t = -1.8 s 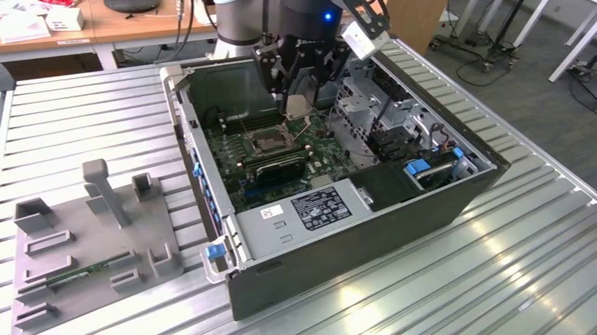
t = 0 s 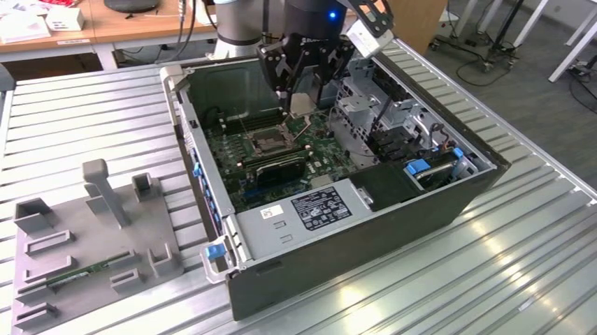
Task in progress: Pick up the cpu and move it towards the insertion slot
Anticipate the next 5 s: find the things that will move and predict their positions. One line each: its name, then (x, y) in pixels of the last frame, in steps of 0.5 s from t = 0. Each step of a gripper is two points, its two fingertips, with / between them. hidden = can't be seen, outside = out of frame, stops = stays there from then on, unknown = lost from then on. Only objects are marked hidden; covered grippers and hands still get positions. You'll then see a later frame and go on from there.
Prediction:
square silver CPU: (301, 104) (300, 104) (298, 104) (296, 104) (294, 103) (293, 103) (291, 102) stops
gripper: (343, 146)/(321, 152) (342, 145)/(319, 151) (340, 145)/(317, 151) (337, 144)/(315, 151) (336, 144)/(313, 151) (334, 144)/(312, 150) (333, 143)/(310, 150) stops

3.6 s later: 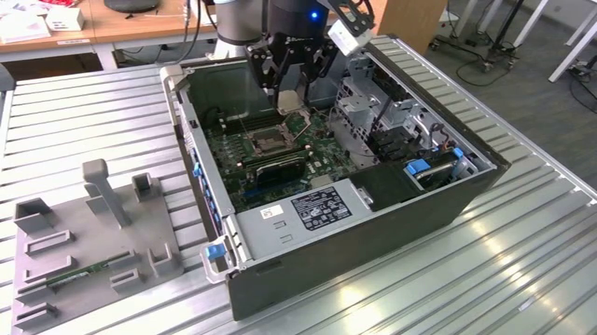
square silver CPU: (289, 101) (289, 101) (288, 101) (288, 101) (286, 100) (283, 97) (280, 94) (277, 92) (274, 89) (272, 86) (270, 85)
gripper: (331, 142)/(308, 148) (330, 142)/(307, 147) (329, 142)/(307, 148) (329, 142)/(307, 148) (327, 141)/(305, 147) (325, 139)/(303, 145) (321, 136)/(299, 141) (317, 131)/(295, 136) (313, 126)/(291, 131) stops

